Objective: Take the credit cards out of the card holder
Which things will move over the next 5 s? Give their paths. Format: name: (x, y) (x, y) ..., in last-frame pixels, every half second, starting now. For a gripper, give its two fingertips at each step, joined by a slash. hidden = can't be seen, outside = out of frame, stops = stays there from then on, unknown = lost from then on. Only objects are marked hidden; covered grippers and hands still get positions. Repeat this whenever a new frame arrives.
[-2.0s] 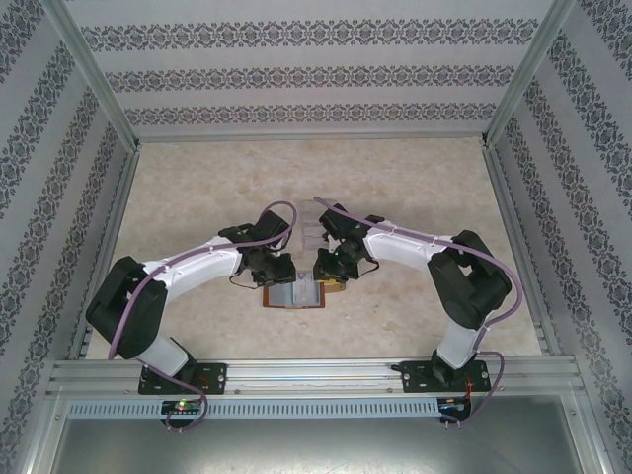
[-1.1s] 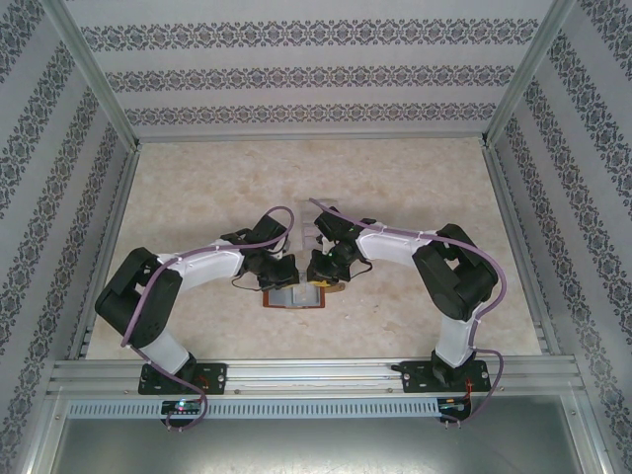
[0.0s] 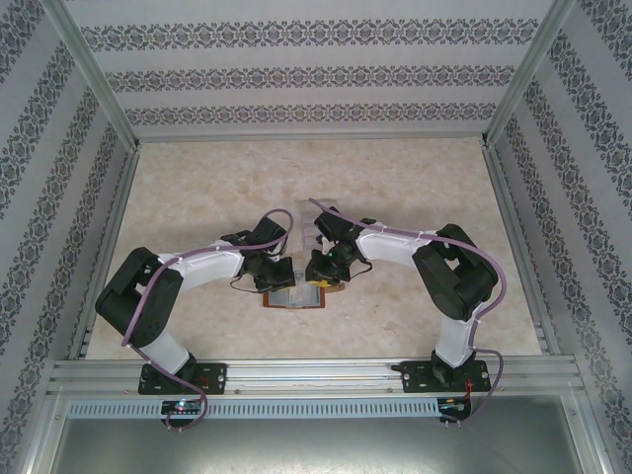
white floral credit card: (300, 288) (299, 288) (299, 288) (298, 288) (297, 288) (292, 288) (288, 288) (286, 287) (286, 285) (286, 283) (286, 272)
robot's left gripper: (293, 284)/(294, 284) (287, 281)/(293, 279) (289, 285)/(295, 283) (292, 285)/(296, 283) (289, 284)/(291, 283) (275, 286)/(277, 286) (276, 285)/(278, 284) (285, 284)/(290, 283) (287, 284)/(290, 284) (287, 284)/(287, 284) (286, 272)/(286, 272)

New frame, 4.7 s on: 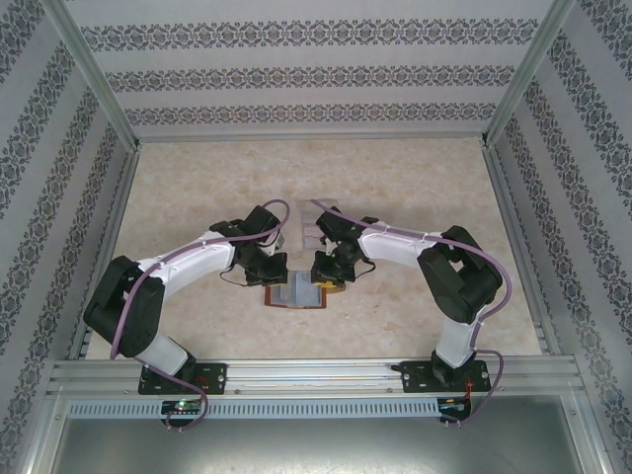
white floral credit card: (286, 282) (286, 264) (295, 248) (309, 236) (316, 228) (318, 222) stops
robot's left gripper: (285, 281)/(286, 281) (286, 265)/(287, 265) (293, 246)/(293, 246) (306, 238)/(306, 238) (315, 221)/(315, 221) (317, 213)/(317, 213) (318, 213)/(318, 213) (318, 218)/(318, 218) (316, 214)/(316, 218) (316, 207)/(316, 210) (315, 211)/(315, 212)
robot's right gripper: (313, 282)/(320, 284) (322, 271)/(329, 273) (336, 268)/(343, 270) (341, 270)/(348, 272) (345, 268)/(352, 270) (348, 266)/(355, 269) stops

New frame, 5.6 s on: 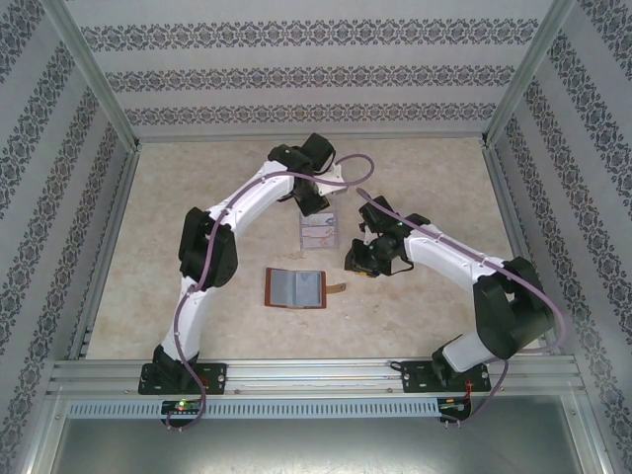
robot's left gripper: (317, 206)/(317, 206) (307, 216)/(307, 216) (300, 219)/(300, 219) (302, 240)/(302, 240) (314, 270)/(314, 270) (321, 285)/(322, 285) (318, 287)/(322, 287) (308, 287)/(316, 286) (286, 288)/(298, 288) (280, 284)/(289, 285) (283, 283)/(283, 283)
robot's right gripper: (347, 268)/(354, 270) (336, 273)/(343, 275) (331, 280)/(338, 281) (331, 284)/(338, 286) stops

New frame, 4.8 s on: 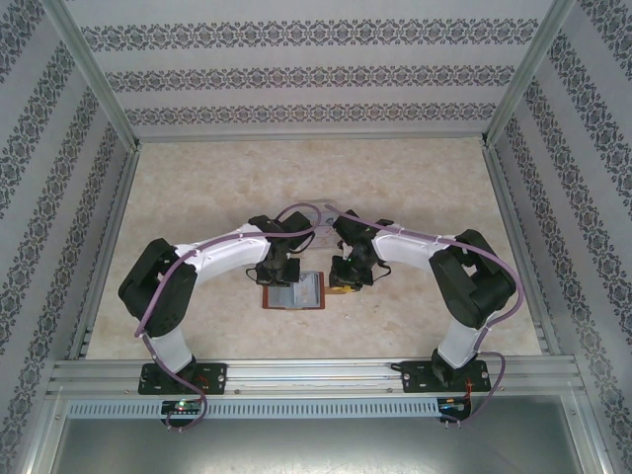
robot's left gripper: (284, 283)/(285, 283) (278, 288)/(280, 289) (267, 281)/(273, 282) (269, 276)/(276, 276) (290, 282)/(296, 281) (294, 288)/(298, 286) (297, 287)/(302, 285) (300, 287)/(305, 285) (296, 286)/(301, 284) (291, 284)/(297, 282) (289, 287)/(296, 285)
robot's right gripper: (332, 287)/(339, 288) (332, 287)/(339, 288) (331, 286)/(338, 287) (334, 284)/(341, 286) (318, 283)/(325, 284) (313, 285)/(317, 286) stops

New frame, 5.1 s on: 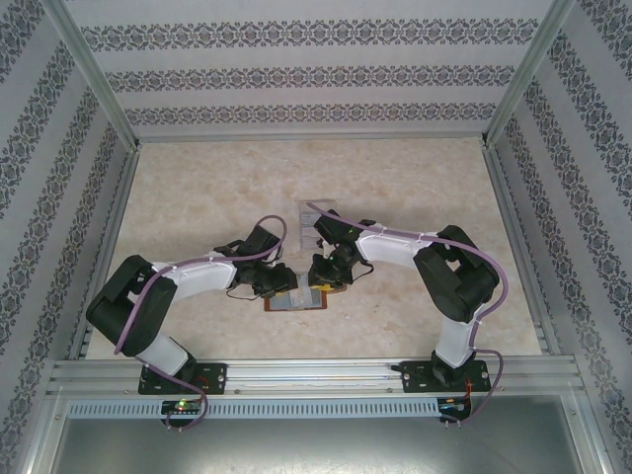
white floral credit card: (301, 289) (301, 289) (296, 287) (286, 286) (288, 274) (291, 261) (293, 249) (308, 225) (316, 217) stops
robot's left gripper: (289, 289)/(297, 286) (294, 288)/(299, 286) (290, 283)/(292, 282) (280, 280)/(281, 280) (280, 274)/(280, 274) (289, 266)/(289, 266) (295, 245)/(295, 245) (307, 221)/(307, 221) (316, 212)/(316, 212) stops
robot's right gripper: (310, 286)/(317, 287) (310, 286)/(317, 287) (310, 286)/(317, 287) (310, 286)/(318, 287) (312, 285)/(319, 286) (321, 269)/(328, 271) (347, 260)/(354, 261) (351, 257)/(359, 259) (356, 262)/(363, 264) stops

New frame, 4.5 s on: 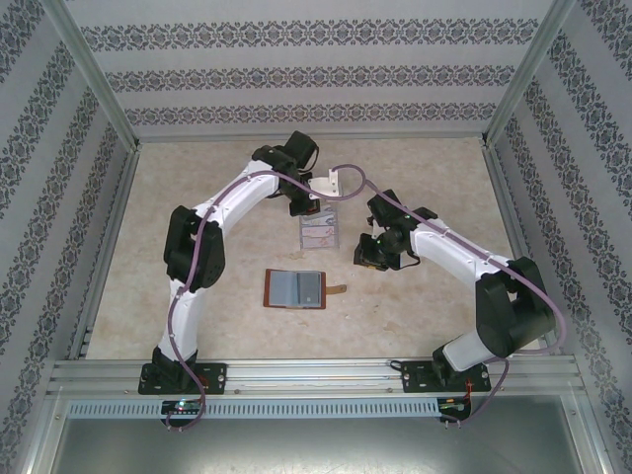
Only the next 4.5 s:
robot's left gripper: (318, 209)/(318, 209) (317, 210)/(318, 213) (315, 207)/(315, 210) (309, 205)/(311, 207) (303, 214)/(308, 215) (298, 233)/(302, 233) (316, 266)/(321, 266) (322, 289)/(328, 288) (319, 294)/(327, 293) (304, 290)/(315, 290)
robot's right gripper: (357, 261)/(364, 264) (359, 264)/(366, 266) (358, 263)/(366, 265) (343, 269)/(350, 271) (333, 280)/(340, 282) (332, 285)/(339, 286) stops

